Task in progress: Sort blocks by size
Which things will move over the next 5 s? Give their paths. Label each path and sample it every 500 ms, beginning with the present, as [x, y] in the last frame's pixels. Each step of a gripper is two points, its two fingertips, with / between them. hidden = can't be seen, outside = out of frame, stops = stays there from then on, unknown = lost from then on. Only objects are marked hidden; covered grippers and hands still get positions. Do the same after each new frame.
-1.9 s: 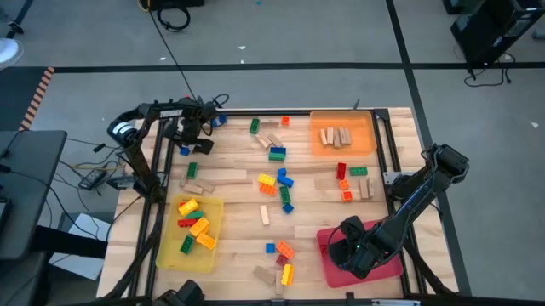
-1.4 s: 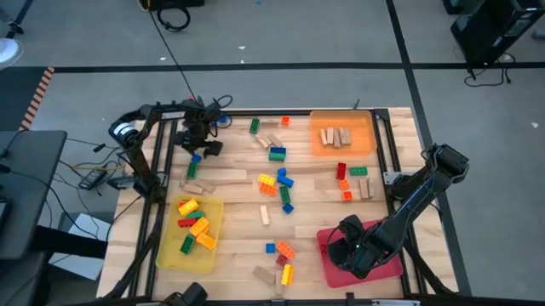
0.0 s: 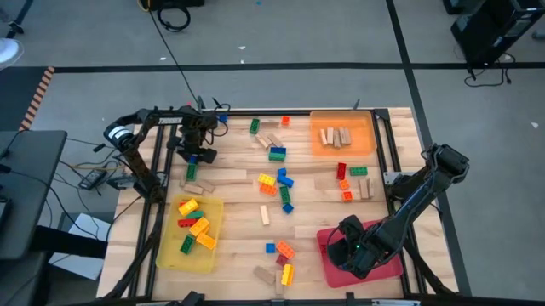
small blue brick: [192, 159] hidden [244, 162] [255, 171] [265, 180] [275, 189] [276, 186] [286, 178] hidden hidden hidden
robot's left gripper: [189, 162]/[197, 165] [204, 154]/[211, 156] [244, 165]/[248, 167] [273, 184]/[274, 184] [276, 196]/[275, 196] [276, 196]/[275, 197] [279, 191]/[278, 193] [285, 179]/[283, 182] [285, 173]/[283, 176] [282, 177]/[282, 181] [281, 179]/[280, 183]
robot's right gripper: [340, 247]/[347, 243] [338, 246]/[345, 243] [319, 218]/[324, 213] [289, 208]/[296, 194] [276, 200]/[282, 179] [268, 194]/[273, 178] [269, 191]/[272, 182] [279, 182]/[283, 173] [322, 209]/[328, 204] [358, 258]/[366, 254] [352, 263]/[360, 259]

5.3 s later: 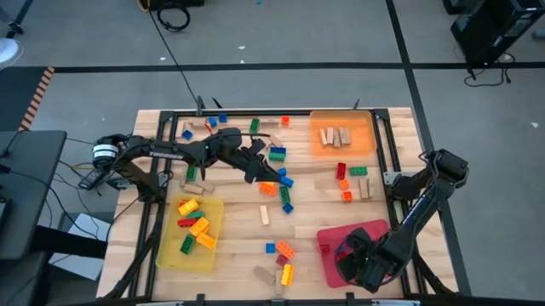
long red brick: [341, 171] [341, 171] [341, 171] hidden [341, 171] [341, 171] hidden hidden hidden [278, 135] [272, 130]
robot's left gripper: [281, 177]/[281, 181] [275, 166]/[273, 173] [263, 156]/[262, 164] [238, 123]/[242, 132] [222, 122]/[228, 132] [215, 117]/[221, 127] [216, 114]/[223, 123] [218, 106]/[225, 116] [233, 116]/[237, 124] [261, 120]/[261, 124] [267, 120]/[267, 126]
robot's right gripper: [351, 263]/[362, 256] [346, 255]/[356, 249] [324, 204]/[335, 198] [322, 177]/[336, 175] [328, 171]/[344, 171] [330, 173]/[344, 174] [329, 173]/[340, 174] [320, 179]/[324, 179] [288, 156]/[290, 155] [275, 138]/[277, 136] [270, 136]/[272, 133]

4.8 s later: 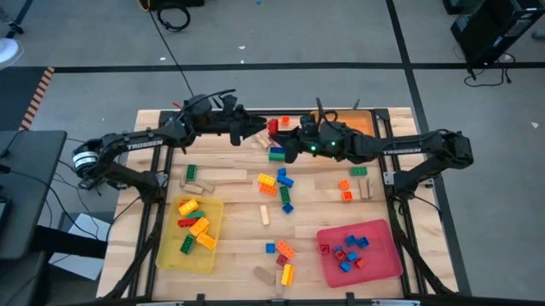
long red brick: [272, 129] [272, 131] [271, 133] [271, 134] [271, 135] [270, 136] [254, 129] [208, 144] hidden hidden [211, 212]
robot's left gripper: [267, 120]/[267, 126] [269, 123]/[268, 130] [270, 127]/[269, 133] [276, 131]/[275, 136] [277, 132]/[276, 136] [276, 133]/[275, 137] [257, 124]/[259, 129] [209, 143]/[215, 146] [207, 195]/[213, 199] [202, 212]/[209, 216] [198, 215]/[210, 222]
robot's right gripper: [271, 135]/[273, 133] [269, 137]/[271, 135] [269, 139]/[270, 136] [269, 140]/[271, 137] [269, 141]/[271, 138] [272, 143]/[276, 137] [299, 158]/[304, 152] [310, 183]/[315, 176] [312, 191]/[318, 184] stops

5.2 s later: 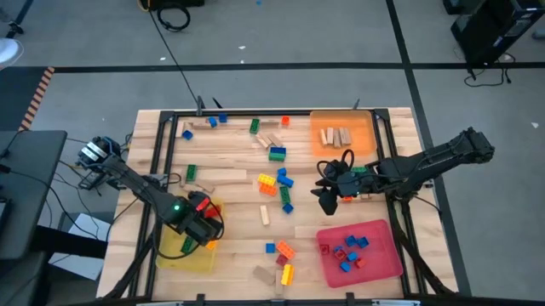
robot's left gripper: [197, 216]/[209, 224] [201, 217]/[209, 228] [224, 194]/[228, 208] [216, 172]/[220, 186] [216, 158]/[220, 172] [222, 151]/[227, 164] stops
robot's right gripper: [311, 193]/[316, 185] [310, 187]/[316, 177] [301, 181]/[309, 171] [319, 168]/[333, 160] [349, 185]/[365, 182] [353, 188]/[367, 183] [354, 192]/[366, 187] [352, 186]/[357, 184] [330, 146]/[335, 144] [316, 133]/[321, 132] [311, 135]/[319, 133]

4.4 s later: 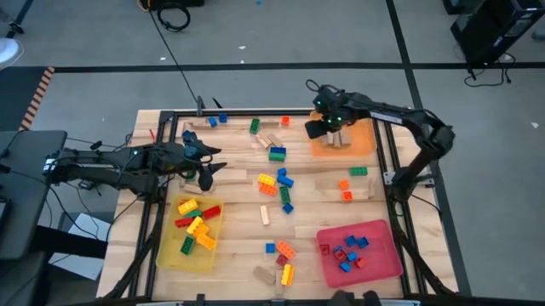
robot's left gripper: [222, 151]/[227, 164] [222, 151]/[227, 164] [224, 148]/[229, 160] [227, 146]/[232, 158] [235, 137]/[242, 147] [249, 136]/[257, 141] [261, 132]/[266, 140] [263, 135]/[262, 145] [260, 141]/[258, 151] [260, 145]/[258, 154] [260, 150]/[260, 152]
robot's right gripper: [318, 133]/[323, 131] [311, 135]/[319, 134] [320, 133]/[326, 132] [328, 160]/[332, 158] [331, 176]/[335, 174] [328, 178]/[331, 175] [327, 177]/[330, 174] [323, 171]/[326, 168] stops

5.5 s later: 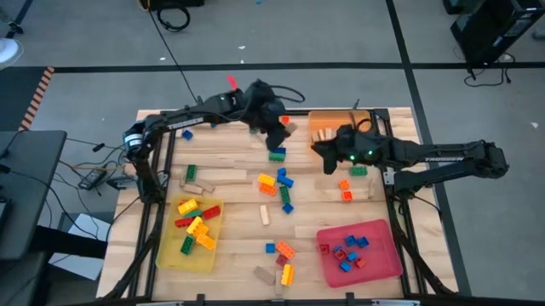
wooden block: [290, 129] [306, 128] [308, 127] [310, 123] [321, 111] hidden hidden [342, 135] stops
robot's left gripper: [289, 133]/[289, 135] [306, 130]/[307, 132] [310, 130]/[310, 133] [310, 125]/[311, 132] [301, 112]/[304, 118] [281, 115]/[286, 123] [279, 128]/[283, 134] [279, 153]/[282, 160] [270, 184]/[272, 193] [270, 182]/[272, 191] [239, 180]/[240, 189]
robot's right gripper: [311, 147]/[314, 143] [308, 129]/[312, 122] [304, 125]/[305, 121] [306, 119]/[307, 117] [323, 109]/[325, 108] [334, 125]/[337, 125] [333, 136]/[340, 134] [339, 129]/[348, 126] [345, 139]/[354, 135] [332, 163]/[335, 157] [291, 211]/[293, 206]

